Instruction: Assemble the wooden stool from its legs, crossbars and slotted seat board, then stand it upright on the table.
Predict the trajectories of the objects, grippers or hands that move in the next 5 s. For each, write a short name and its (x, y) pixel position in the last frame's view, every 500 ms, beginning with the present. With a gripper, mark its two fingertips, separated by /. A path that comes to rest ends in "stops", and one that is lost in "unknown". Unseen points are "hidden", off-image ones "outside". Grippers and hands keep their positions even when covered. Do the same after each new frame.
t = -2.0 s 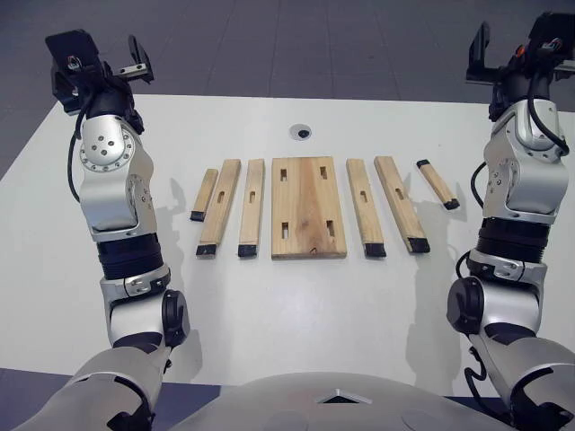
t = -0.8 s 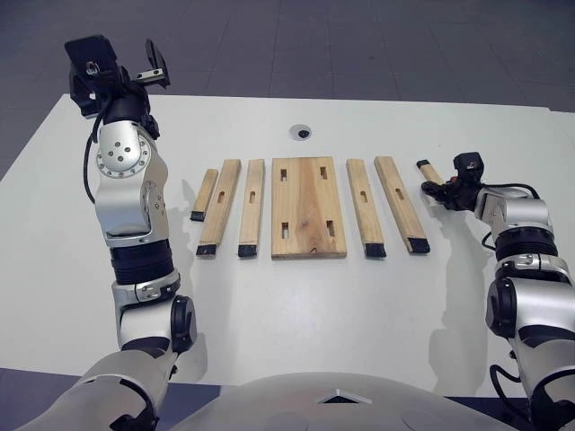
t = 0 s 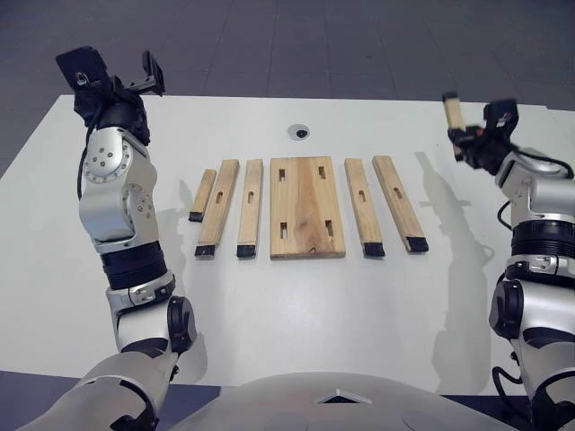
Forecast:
short wooden crossbar: (456, 127) (335, 36) (311, 49) (317, 54) (272, 70) (204, 99) (202, 167) (204, 172) (206, 177) (209, 181) (208, 175)
left gripper: (81, 61)/(146, 51) (301, 0)/(349, 0) (323, 0)/(347, 0) (304, 1)/(324, 6) (249, 18)/(266, 27) (181, 53)/(197, 64) (182, 136)/(195, 144) (185, 142)/(198, 149) (189, 150)/(201, 157) (193, 154)/(205, 160) (191, 143)/(207, 149)
right gripper: (449, 132)/(469, 125) (323, 48)/(349, 30) (305, 75)/(328, 58) (312, 76)/(335, 59) (336, 102)/(364, 81) (374, 132)/(413, 107) (425, 71)/(500, 72) (421, 72)/(495, 73) (422, 71)/(496, 71) (421, 68)/(496, 68) (413, 61)/(489, 57)

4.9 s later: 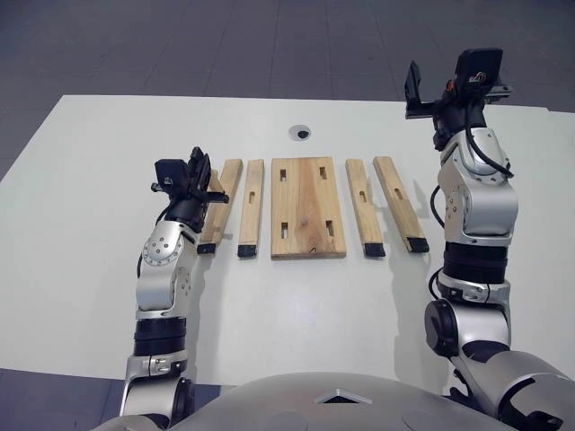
slotted wooden leg: (252, 207) (252, 207) (252, 207) (252, 207) (252, 207) (252, 207) (252, 207) (252, 206) (254, 201) (257, 200) (257, 197)
left gripper: (196, 147)/(208, 154) (172, 125)/(205, 128) (155, 61)/(206, 43) (164, 31)/(220, 21) (187, 94)/(243, 93) (171, 96)/(232, 94) (153, 96)/(219, 99) (165, 150)/(226, 164) (195, 227)/(240, 239) (192, 230)/(225, 238) (195, 227)/(220, 231)
right gripper: (412, 61)/(488, 57) (415, 59)/(492, 54) (406, 60)/(481, 54) (401, 65)/(474, 59) (400, 73)/(473, 66) (399, 73)/(473, 66) (404, 76)/(477, 69) (416, 88)/(486, 82) (421, 98)/(490, 94) (419, 98)/(489, 94) (416, 93)/(487, 89)

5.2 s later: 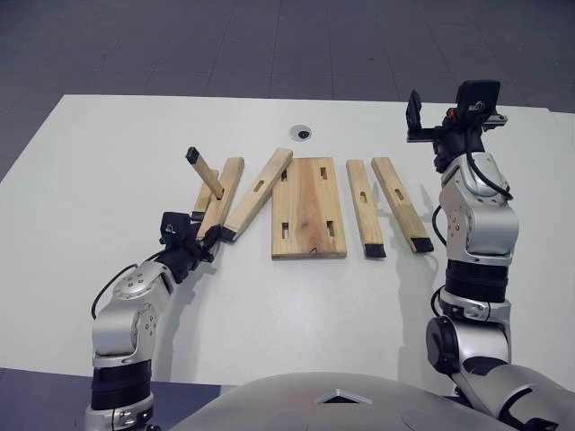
short wooden crossbar: (206, 173) (179, 110) (190, 119) (202, 120) (201, 84) (252, 78) (290, 77) (307, 84) (321, 73) (328, 67) (326, 60)
slotted wooden leg: (220, 203) (204, 149) (210, 160) (220, 160) (225, 127) (263, 127) (289, 130) (296, 139) (307, 130) (315, 125) (318, 118)
slotted wooden leg: (256, 194) (248, 170) (242, 176) (252, 184) (243, 185) stops
left gripper: (194, 224)/(218, 226) (177, 177)/(202, 178) (185, 183)/(209, 185) (197, 183)/(220, 185) (198, 158)/(223, 161) (231, 153)/(257, 160) (255, 150)/(281, 159) (264, 150)/(288, 161) (274, 142)/(299, 155) (280, 139)/(304, 153) (281, 138)/(305, 152)
right gripper: (414, 90)/(485, 86) (409, 86)/(481, 80) (368, 101)/(435, 83) (243, 199)/(271, 165) (290, 127)/(344, 103) (304, 69)/(336, 86) (325, 38)/(342, 81) (358, 51)/(372, 92) (347, 59)/(355, 101) (332, 61)/(339, 93) (335, 66)/(342, 84)

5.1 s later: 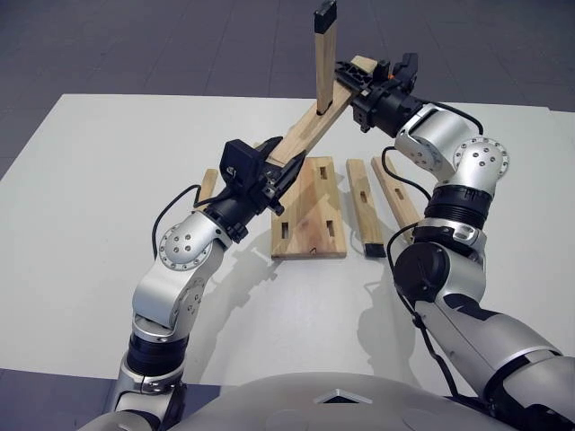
short wooden crossbar: (325, 58) (340, 50) (354, 41) (355, 72) (355, 104) (356, 135) (372, 144) (368, 140) (372, 135) (356, 138) (346, 150)
slotted wooden leg: (319, 117) (352, 95) (385, 74) (387, 97) (390, 121) (393, 145) (404, 161) (402, 157) (404, 154) (396, 144) (389, 148)
slotted wooden seat board: (306, 207) (306, 207) (306, 207) (308, 198) (311, 189) (313, 180) (313, 180) (313, 179) (315, 178) stops
left gripper: (281, 137)/(305, 152) (282, 179)/(298, 212) (282, 221)/(291, 273) (235, 167)/(263, 201) (188, 113)/(234, 129) (141, 58)/(206, 57) (164, 68)/(226, 66) (179, 77)/(238, 75) (190, 79)/(248, 78) (196, 76)/(255, 79) (195, 70)/(255, 74)
right gripper: (336, 67)/(342, 83) (374, 35)/(391, 41) (412, 2)/(440, 0) (413, 34)/(438, 34) (414, 66)/(436, 69) (414, 99)/(434, 103) (432, 119)/(450, 126) (429, 115)/(447, 121) (433, 113)/(451, 119) (415, 98)/(436, 103) (398, 108)/(426, 113)

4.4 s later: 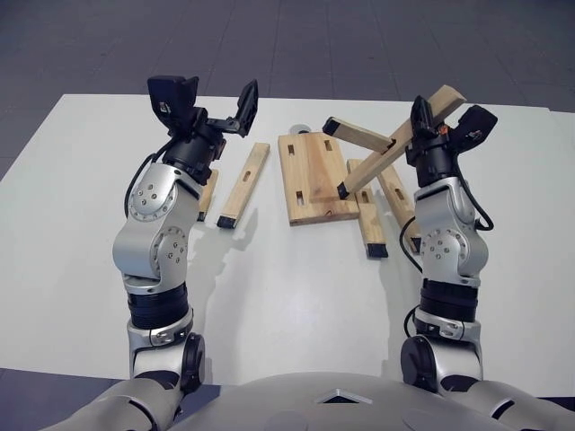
short wooden crossbar: (358, 136) (348, 147) (338, 159) (333, 164) stops
slotted wooden leg: (398, 144) (390, 147) (382, 150) stops
slotted wooden leg: (401, 204) (401, 204) (401, 204) (401, 204) (401, 204) (401, 204) (411, 160) (428, 87) (446, 13) (337, 30) (331, 43)
left gripper: (197, 77)/(255, 80) (195, 71)/(255, 75) (193, 64)/(255, 69) (193, 64)/(256, 67) (153, 60)/(217, 56) (139, 71)/(202, 61) (149, 61)/(219, 53) (151, 31)/(235, 27) (153, 0)/(252, 0) (230, 0)/(292, 0) (253, 0)/(291, 0)
right gripper: (419, 96)/(438, 101) (401, 106)/(428, 111) (383, 116)/(417, 121) (371, 127)/(415, 131) (433, 97)/(490, 94) (425, 157)/(471, 147) (400, 164)/(437, 155) (416, 82)/(456, 77) (433, 0)/(476, 0) (348, 82)/(379, 46) (342, 93)/(371, 60)

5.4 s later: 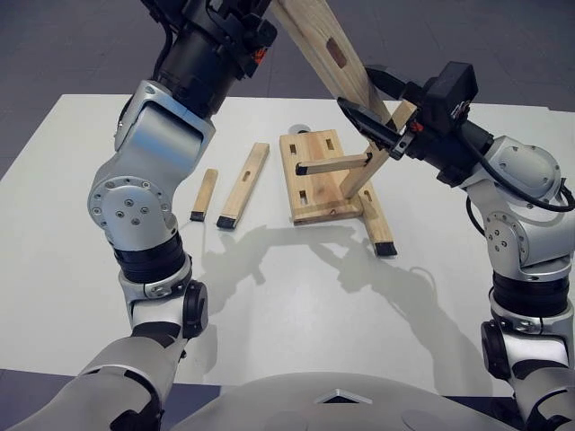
short wooden crossbar: (333, 164) (333, 164) (333, 164) (333, 164) (329, 164) (319, 165) (313, 166) stops
slotted wooden leg: (380, 152) (380, 152) (380, 152) (380, 152) (377, 154) (369, 157) (363, 159) (362, 160) (363, 162) (362, 166) (359, 168)
slotted wooden leg: (371, 207) (374, 206) (378, 205) (381, 204) stops
slotted wooden leg: (330, 51) (289, 60) (248, 69) (207, 78) (234, 118) (247, 145) (249, 153) (251, 154) (259, 152) (266, 155) (270, 157)
left gripper: (261, 0)/(293, 0) (223, 5)/(253, 2) (184, 10)/(213, 5) (146, 14)/(173, 7) (185, 62)/(209, 56) (202, 96)/(224, 91) (205, 106)/(226, 102) (211, 107)/(233, 105) (225, 104)/(246, 101) (238, 111)/(260, 109) (247, 112)/(267, 110)
right gripper: (338, 99)/(365, 68) (350, 139)/(380, 110) (362, 180)/(396, 151) (375, 221)/(411, 193) (361, 209)/(399, 181) (349, 206)/(388, 180) (344, 207)/(383, 183) (344, 203)/(384, 179) (361, 180)/(408, 157) (387, 118)/(450, 89) (343, 42)/(422, 2)

